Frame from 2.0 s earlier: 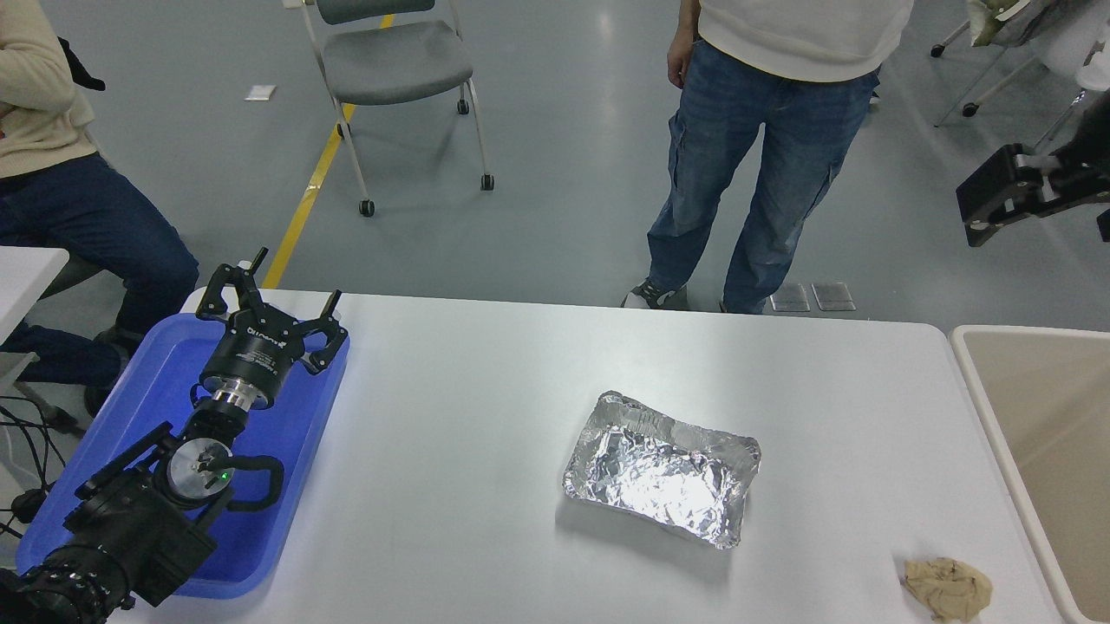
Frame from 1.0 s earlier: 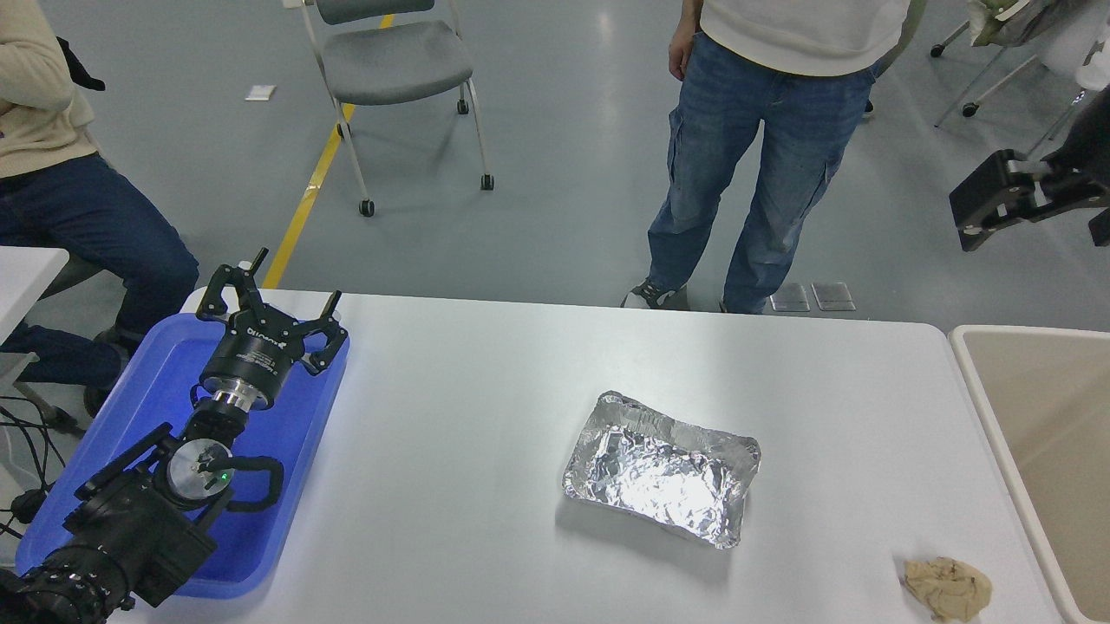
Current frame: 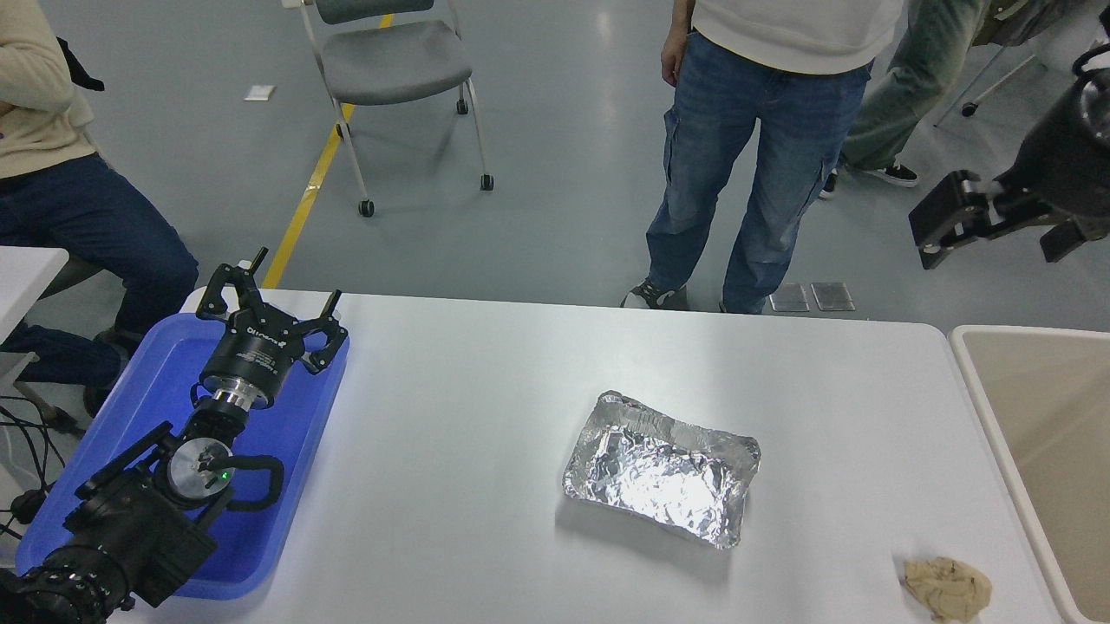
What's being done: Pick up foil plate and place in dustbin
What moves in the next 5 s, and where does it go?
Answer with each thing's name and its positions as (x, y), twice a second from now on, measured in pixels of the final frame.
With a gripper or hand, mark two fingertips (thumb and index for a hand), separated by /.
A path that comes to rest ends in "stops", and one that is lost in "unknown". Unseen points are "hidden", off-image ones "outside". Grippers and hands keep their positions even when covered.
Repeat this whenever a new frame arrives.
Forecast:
aluminium foil tray: (661, 468) (661, 468) (661, 468) (661, 468) (661, 468) (661, 468) (666, 465) (682, 449) (710, 407) (746, 302) (799, 257)
robot's right gripper: (936, 263)/(1051, 255) (822, 384)/(913, 378) (771, 428)/(851, 444) (728, 446)/(799, 465) (707, 487)/(769, 510) (722, 510)/(734, 515) (730, 532)/(730, 532) (747, 523)/(747, 523) (803, 472)/(803, 472) (852, 355)/(852, 355) (885, 303)/(885, 303)

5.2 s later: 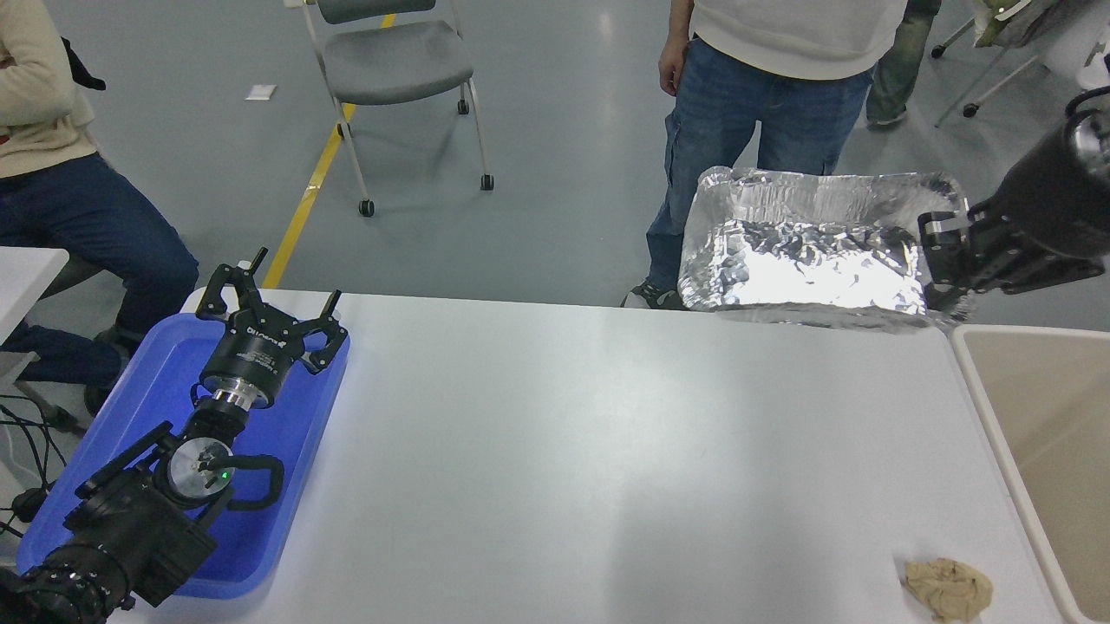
aluminium foil tray: (824, 248) (1042, 298) (1100, 337) (1102, 335) (1095, 312) (1086, 319) (1075, 342) (1082, 384) (1094, 402) hidden hidden
robot's right gripper: (932, 302)/(932, 302) outside outside outside outside outside outside outside outside outside outside

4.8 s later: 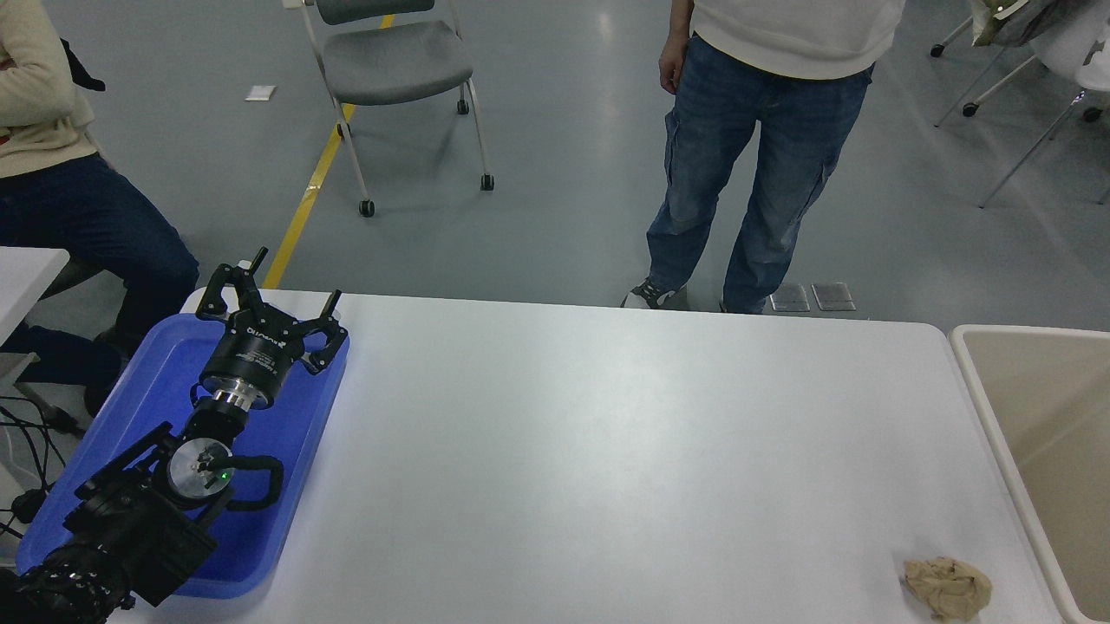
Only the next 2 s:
standing person's hand: (671, 85)/(673, 95) (671, 85)/(673, 94) (579, 45)/(593, 76) outside outside
robot's right gripper: outside outside (1093, 424)/outside (1025, 439)/outside (928, 420)/(1031, 424)

